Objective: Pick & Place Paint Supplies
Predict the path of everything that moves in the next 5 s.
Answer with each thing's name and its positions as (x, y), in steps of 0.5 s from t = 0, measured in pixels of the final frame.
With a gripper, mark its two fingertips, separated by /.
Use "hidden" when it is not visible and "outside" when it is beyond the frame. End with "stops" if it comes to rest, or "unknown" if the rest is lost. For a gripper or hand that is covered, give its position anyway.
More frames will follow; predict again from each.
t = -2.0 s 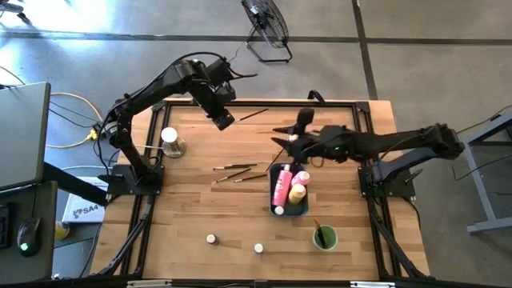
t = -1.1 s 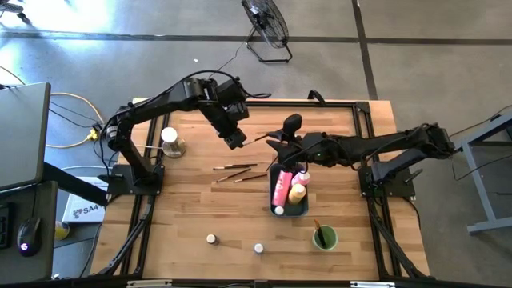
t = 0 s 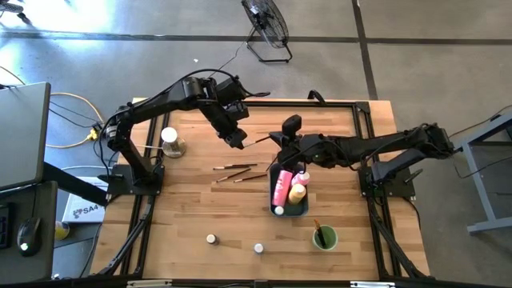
thin dark paintbrush: (257, 142) (257, 142) (257, 141) (261, 137) (284, 125) (306, 112) (321, 122) (328, 140) (345, 162) (353, 182) (347, 194)
robot's left gripper: (242, 149)/(242, 149) (243, 152)/(243, 152) (241, 152)/(245, 155) (236, 142)/(240, 140) (236, 118)/(238, 123) (257, 102)/(259, 113) (258, 101)/(259, 112) (273, 126)/(273, 137) (292, 147)/(293, 161) (311, 170)/(312, 183) (317, 176)/(315, 190)
robot's right gripper: (270, 134)/(270, 133) (270, 133)/(270, 133) (270, 133)/(270, 132) (273, 129)/(273, 129) (292, 117)/(293, 116) (314, 118)/(314, 117) (323, 136)/(324, 136) (330, 151)/(330, 151) (348, 169)/(348, 168) (354, 190)/(354, 189) (350, 200)/(350, 199)

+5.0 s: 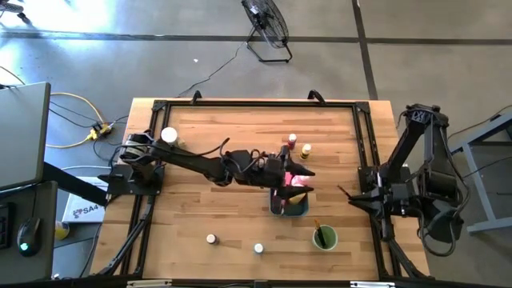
thin dark paintbrush: (347, 194) (345, 197) (328, 194) (328, 194) (328, 196) (329, 201) (328, 201) (328, 201) (327, 200) (336, 188) (338, 191)
robot's left gripper: (317, 176)/(315, 190) (333, 186)/(331, 200) (334, 190)/(330, 205) (333, 193)/(331, 201) (333, 196)/(332, 197) (332, 198)/(332, 198) (331, 197)/(331, 198) (331, 195)/(331, 196) (331, 194)/(331, 197) (328, 186)/(328, 191) (318, 177)/(317, 182)
robot's right gripper: (350, 200)/(350, 199) (349, 203)/(349, 203) (334, 199)/(334, 199) (334, 201)/(334, 200) (334, 202)/(334, 201) (336, 205)/(334, 196) (328, 205)/(325, 199) (325, 202)/(323, 198) (324, 200)/(323, 199) (332, 189)/(332, 189) (336, 189)/(336, 188)

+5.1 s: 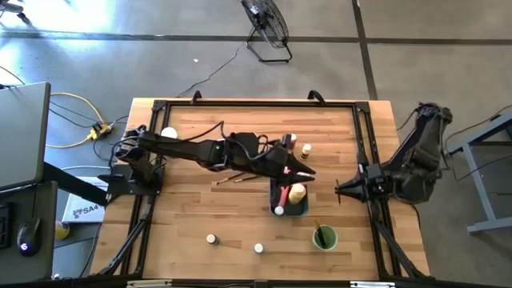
thin dark paintbrush: (338, 192) (337, 207) (334, 219) (331, 227) (330, 232) (328, 233) (325, 235) (322, 237) stops
robot's left gripper: (316, 174)/(315, 179) (313, 168)/(312, 174) (312, 168)/(312, 174) (312, 172)/(311, 177) (311, 172)/(311, 177) (311, 172)/(311, 178) (310, 173)/(310, 178) (311, 173)/(310, 178) (310, 173)/(309, 178) (303, 167)/(303, 172) (292, 156)/(293, 160)
robot's right gripper: (336, 191)/(336, 191) (338, 207)/(338, 207) (331, 217)/(331, 217) (332, 226)/(332, 225) (330, 229)/(330, 229) (328, 233)/(328, 230) (328, 236)/(328, 230) (329, 235)/(329, 227) (339, 219)/(339, 211) (346, 212)/(344, 204) (339, 204)/(338, 196)

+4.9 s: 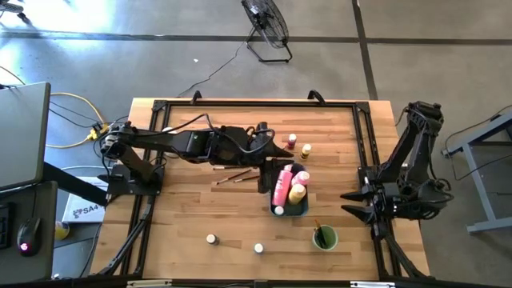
robot's left gripper: (294, 156)/(294, 161) (284, 153)/(285, 158) (280, 138)/(281, 138) (272, 134)/(272, 134) (261, 140)/(261, 140) (266, 148)/(266, 148) (268, 150)/(268, 150) (279, 157)/(279, 157) (282, 160)/(283, 161) (285, 155)/(287, 157) (291, 150)/(291, 150)
robot's right gripper: (343, 206)/(341, 197) (326, 198)/(324, 189) (313, 188)/(311, 180) (302, 168)/(300, 162) (298, 146)/(298, 141) (297, 135)/(298, 130) (298, 140)/(297, 134) (298, 141)/(297, 136) (296, 144)/(296, 139) (299, 147)/(297, 142) (321, 148)/(320, 148)

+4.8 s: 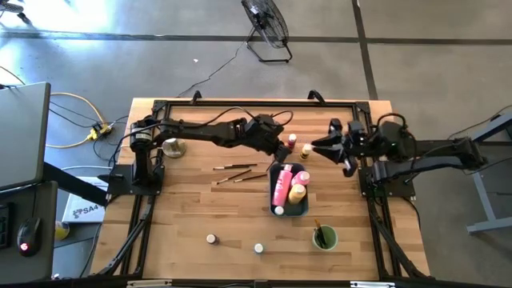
robot's left gripper: (291, 151)/(291, 151) (288, 152)/(288, 152) (288, 153)/(288, 153) (288, 154)/(288, 154) (286, 152)/(286, 152) (273, 150)/(273, 150) (273, 146)/(273, 146) stops
robot's right gripper: (313, 148)/(312, 143) (322, 149)/(322, 149) (313, 152)/(313, 152) (313, 152)/(313, 152) (311, 153)/(311, 153) (318, 164)/(318, 164) (321, 174)/(321, 174) (315, 184)/(315, 184) (311, 185)/(311, 185) (303, 187)/(303, 187) (296, 189)/(296, 189)

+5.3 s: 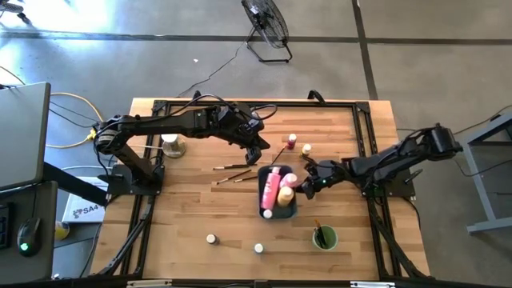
robot's right gripper: (293, 191)/(293, 191) (286, 193)/(286, 193) (293, 192)/(293, 192) (297, 177)/(297, 177) (300, 153)/(300, 153) (300, 150)/(300, 150) (301, 148)/(301, 148) (307, 144)/(307, 144) (314, 143)/(314, 143) (313, 128)/(313, 128) (314, 111)/(314, 110)

